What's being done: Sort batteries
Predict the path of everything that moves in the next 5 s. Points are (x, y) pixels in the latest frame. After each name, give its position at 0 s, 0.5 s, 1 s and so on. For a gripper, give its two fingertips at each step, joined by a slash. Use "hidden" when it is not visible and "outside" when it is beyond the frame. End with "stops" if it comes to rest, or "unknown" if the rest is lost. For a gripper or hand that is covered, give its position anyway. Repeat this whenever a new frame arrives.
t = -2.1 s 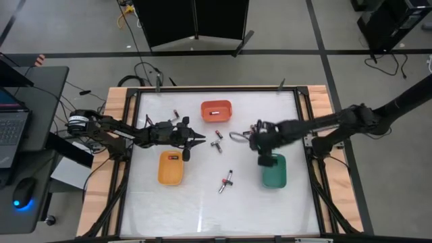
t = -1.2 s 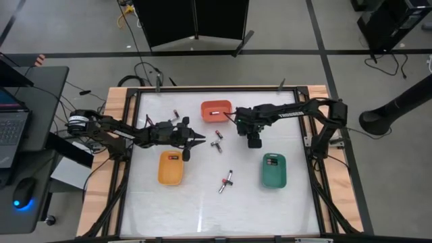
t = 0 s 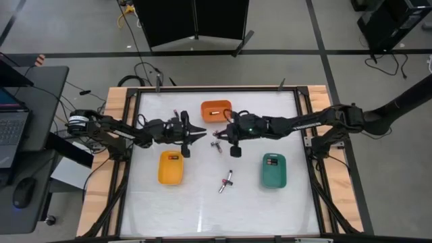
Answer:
black and pink battery: (217, 134) (215, 134) (215, 135) (215, 135) hidden hidden hidden hidden hidden hidden (174, 161)
robot's left gripper: (206, 130)/(207, 134) (211, 129)/(211, 138) (218, 132)/(217, 139) (216, 135)/(216, 138) (208, 136)/(207, 139) (178, 154)/(178, 157) (176, 163)/(176, 165) (177, 165)/(177, 167) (177, 163)/(177, 168) (180, 148)/(181, 151) (172, 131)/(172, 132)
robot's right gripper: (217, 137)/(217, 135) (213, 136)/(213, 134) (213, 136)/(213, 134) (213, 138)/(213, 132) (223, 132)/(224, 124) (225, 129)/(225, 129) stops

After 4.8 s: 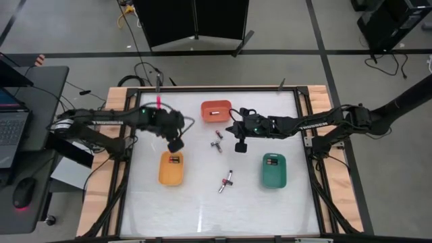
black and copper battery: hidden hidden hidden hidden hidden (200, 132) (212, 131) (222, 131) (226, 131) (229, 130) (236, 135)
robot's left gripper: (176, 133)/(177, 134) (170, 128)/(172, 130) (168, 129)/(174, 131) (168, 127)/(173, 130) (167, 132)/(168, 133) (187, 133)/(188, 134) (216, 132)/(216, 134) (222, 134)/(222, 136) (229, 132)/(229, 134) (234, 132)/(234, 134) (235, 128)/(234, 135)
robot's right gripper: (226, 130)/(226, 130) (227, 130)/(227, 130) (227, 130)/(227, 130) (227, 130)/(227, 130) (228, 131)/(228, 131) (231, 137)/(232, 136) (229, 142)/(229, 141) (227, 136)/(227, 131) (228, 133)/(228, 127) stops

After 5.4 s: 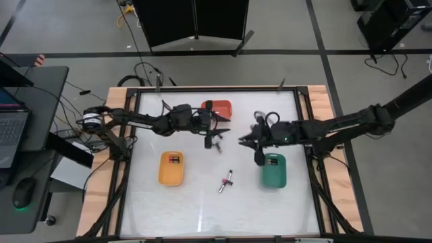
black and copper battery: (242, 140) hidden hidden hidden hidden hidden (271, 166) stops
robot's left gripper: (230, 120)/(230, 129) (225, 115)/(226, 124) (225, 115)/(225, 124) (224, 117)/(225, 125) (223, 119)/(223, 128) (218, 124)/(219, 129) (212, 128)/(212, 129) (212, 126)/(212, 127) (211, 126)/(212, 127) (211, 126)/(212, 127) (212, 122)/(212, 123)
robot's right gripper: (240, 144)/(240, 141) (267, 167)/(268, 164) (268, 169)/(268, 167) (267, 171)/(267, 168) (270, 173)/(270, 167) (264, 167)/(263, 163) (237, 164)/(237, 163) (234, 175)/(230, 170) (232, 177)/(229, 173) (233, 171)/(231, 169) (230, 134)/(229, 132)

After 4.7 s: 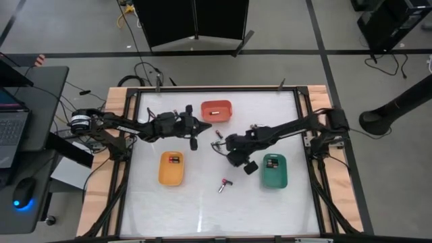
robot's left gripper: (212, 124)/(212, 125) (212, 122)/(212, 123) (212, 122)/(212, 123) (212, 122)/(212, 123) (212, 123)/(212, 124) (212, 128)/(212, 129) (210, 134)/(210, 134) stops
robot's right gripper: (233, 161)/(232, 159) (224, 120)/(224, 118) (222, 110)/(221, 108) (223, 114)/(223, 110) (228, 114)/(227, 113) (240, 136)/(240, 136) (223, 139)/(224, 137) (219, 136)/(222, 132) stops

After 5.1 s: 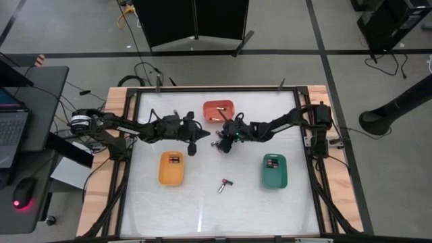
black and pink battery: (219, 134) (222, 131) (225, 127) (229, 124) (229, 126) (227, 129) (225, 129) (205, 136) hidden hidden hidden
robot's left gripper: (210, 133)/(210, 134) (211, 132)/(211, 132) (213, 125)/(213, 126) (218, 124)/(218, 128) (229, 123)/(228, 132) (233, 128)/(233, 131) (229, 128)/(229, 131) (211, 135)/(210, 138) (184, 153)/(184, 155) (178, 164)/(179, 166) (180, 165)/(181, 167)
robot's right gripper: (219, 136)/(222, 132) (222, 135)/(223, 133) (227, 126)/(228, 124) (229, 126)/(230, 123) (229, 128)/(230, 125) (229, 129)/(230, 126) (229, 129)/(231, 121) (229, 125)/(231, 117) (230, 119)/(233, 112) stops

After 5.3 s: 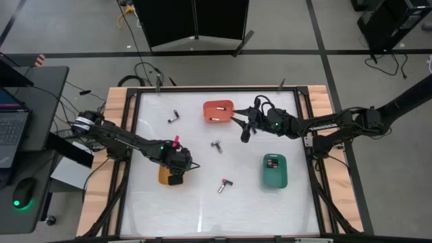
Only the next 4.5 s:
black and pink battery: (227, 182) (227, 182) (227, 182) (227, 182) (227, 182) (227, 182) (228, 181) (230, 174) (234, 165) (239, 153)
robot's left gripper: (181, 164)/(181, 168) (184, 163)/(184, 166) (210, 152)/(210, 152) (211, 139)/(211, 139) (215, 143)/(215, 146) (213, 133)/(214, 139) (181, 123)/(183, 128) (171, 117)/(174, 122) (170, 119)/(174, 124) (172, 121)/(172, 122)
robot's right gripper: (231, 117)/(233, 111) (231, 117)/(233, 112) (232, 117)/(233, 117) (234, 121)/(234, 120) (234, 121)/(235, 121) (235, 122)/(235, 122) (235, 123)/(236, 122) (236, 123)/(236, 123) (236, 123)/(236, 123) (239, 140)/(239, 140)

